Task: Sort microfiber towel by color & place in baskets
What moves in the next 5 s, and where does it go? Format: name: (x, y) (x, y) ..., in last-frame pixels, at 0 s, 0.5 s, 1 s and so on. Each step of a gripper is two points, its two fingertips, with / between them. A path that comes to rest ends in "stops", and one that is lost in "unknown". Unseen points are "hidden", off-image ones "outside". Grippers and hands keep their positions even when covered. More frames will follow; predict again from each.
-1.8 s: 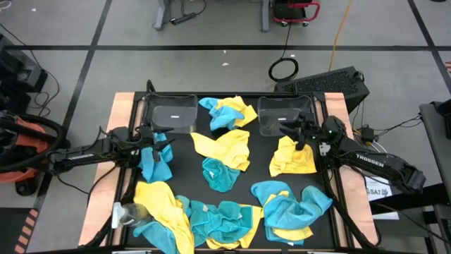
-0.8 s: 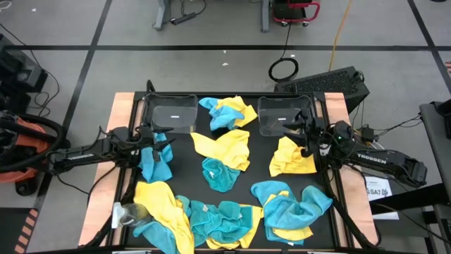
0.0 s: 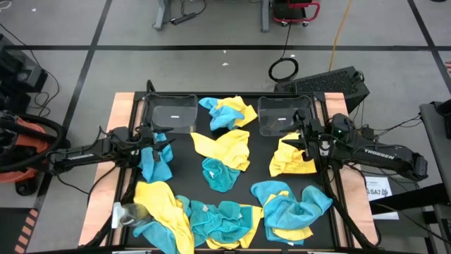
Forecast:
yellow microfiber towel: (293, 157) (293, 157) (293, 157) (293, 157) (293, 157) (293, 158) (293, 158) (289, 160) (278, 155) (266, 148) (260, 139)
yellow microfiber towel: (291, 160) (291, 160) (291, 160) (291, 160) (291, 160) (291, 160) (291, 160) (285, 162) (280, 161) (276, 160) (272, 158)
robot's right gripper: (281, 140)/(279, 131) (279, 143)/(277, 134) (280, 145)/(278, 137) (267, 147)/(265, 139) (274, 153)/(275, 146) (286, 155)/(288, 148) (287, 158)/(289, 153) (280, 157)/(280, 157) (269, 152)/(269, 152) (271, 151)/(271, 151) (274, 122)/(274, 122)

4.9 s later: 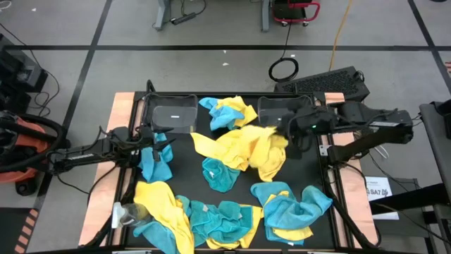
yellow microfiber towel: (256, 143) (274, 125) (284, 117) (282, 120) (279, 121) stops
robot's right gripper: (272, 131)/(272, 131) (286, 98)/(286, 98) (290, 106)/(290, 106) (282, 115)/(282, 115) (280, 123)/(280, 122) (278, 124)/(282, 118) (281, 119)/(285, 113) (279, 127)/(282, 120) (275, 138)/(277, 131) (275, 150)/(276, 142) (280, 171)/(279, 162)

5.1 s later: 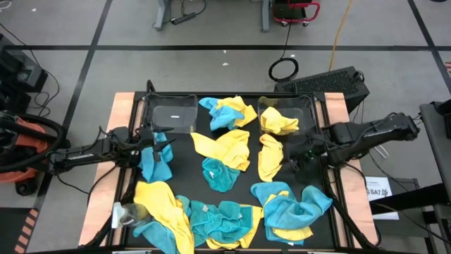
blue microfiber towel: (297, 209) (297, 209) (297, 209) (297, 209) (297, 209) (297, 209) (297, 209) (297, 209) (295, 209) (287, 200) (270, 188)
robot's left gripper: (174, 129)/(176, 139) (173, 128)/(176, 138) (173, 129)/(175, 138) (177, 136)/(177, 146) (188, 147)/(186, 157) (204, 157)/(201, 168) (210, 160)/(207, 171) (210, 161)/(207, 171) (210, 160)/(207, 170) (210, 154)/(207, 169) (226, 154)/(222, 172)
robot's right gripper: (282, 175)/(280, 166) (290, 192)/(287, 183) (296, 212)/(292, 203) (302, 228)/(300, 218) (301, 223)/(300, 214) (300, 216)/(300, 216) (299, 215)/(299, 214) (297, 219)/(297, 204) (291, 214)/(291, 214) (285, 199)/(285, 199) (270, 177)/(270, 177)

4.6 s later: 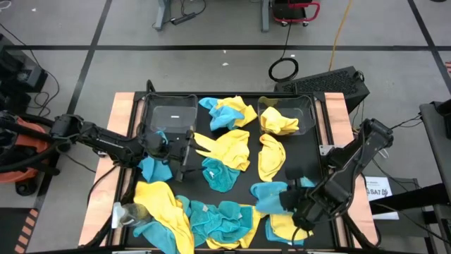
blue microfiber towel: (285, 198) (267, 185) (260, 182) (257, 181) (254, 180) (242, 164) (228, 143) (209, 124) (181, 111) (171, 107) (171, 114)
robot's left gripper: (211, 152)/(207, 168) (232, 155)/(228, 172) (253, 160)/(249, 177) (261, 163)/(255, 179) (257, 172)/(256, 174) (253, 160)/(253, 160) (231, 136)/(231, 136) (206, 116)/(206, 116) (180, 97)/(180, 98) (170, 95)/(170, 95) (177, 101)/(177, 102)
robot's right gripper: (283, 194)/(283, 194) (268, 174)/(268, 174) (256, 163)/(256, 163) (246, 165)/(246, 165) (245, 165)/(245, 165) (253, 167)/(252, 163) (267, 158)/(267, 148) (273, 161)/(273, 151) (273, 167)/(273, 157) (270, 176)/(268, 167) (267, 184)/(265, 175)

